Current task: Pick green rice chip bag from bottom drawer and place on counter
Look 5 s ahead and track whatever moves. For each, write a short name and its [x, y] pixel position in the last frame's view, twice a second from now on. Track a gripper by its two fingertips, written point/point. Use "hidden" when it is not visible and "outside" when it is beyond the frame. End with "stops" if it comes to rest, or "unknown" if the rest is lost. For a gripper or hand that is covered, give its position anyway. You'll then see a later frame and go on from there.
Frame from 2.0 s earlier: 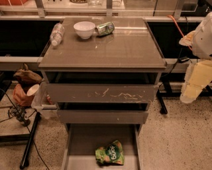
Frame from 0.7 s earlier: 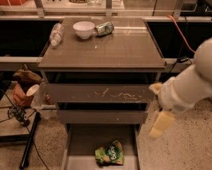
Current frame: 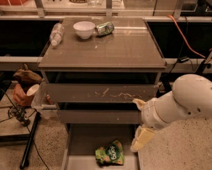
robot gripper: [133, 100]/[133, 150] [131, 102]/[129, 149] [125, 106]/[121, 148] [118, 112]/[111, 147] [114, 117]/[106, 149] [113, 121]/[103, 152] [111, 126]/[100, 155] [110, 129]/[99, 157] [110, 133]/[98, 159] [110, 136]/[97, 161] [110, 138]/[98, 163]

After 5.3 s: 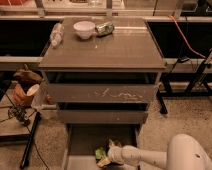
green rice chip bag: [110, 154] [110, 154] [110, 154] [110, 151] [107, 144] [105, 138] [101, 134] [96, 132] [91, 130] [89, 126] [86, 123]
robot gripper: [110, 140]/[98, 165] [108, 142]/[97, 164] [105, 144]/[98, 160] [102, 144]/[98, 155] [101, 138]/[97, 149] [99, 132]/[95, 142] [96, 129]/[91, 138] [91, 128]/[86, 137] [85, 126]/[80, 135] [81, 122]/[77, 132] [77, 119]/[74, 129]

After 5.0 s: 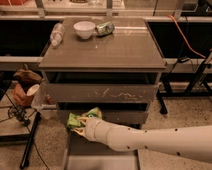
green rice chip bag: [86, 123] [87, 114] [88, 96] [89, 93] [91, 76] [102, 46] [109, 30] [105, 32] [104, 35] [103, 37] [103, 38]
robot gripper: [77, 119]/[74, 129] [77, 110]/[74, 122] [76, 93]/[73, 106] [76, 90]/[73, 103] [78, 74]/[76, 87] [88, 43]/[85, 58] [96, 25]/[93, 39] [95, 27]/[92, 39] [94, 30]/[91, 41] [93, 34]/[91, 45] [93, 35]/[91, 46]

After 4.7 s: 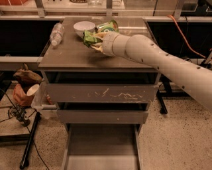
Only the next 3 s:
green rice chip bag: [103, 38] [102, 40] [99, 47] stops
robot gripper: [93, 35]/[91, 46] [94, 34]/[91, 47] [95, 30]/[89, 49] [102, 21]/[89, 58] [108, 10]/[92, 57] [123, 0]/[103, 53] outside

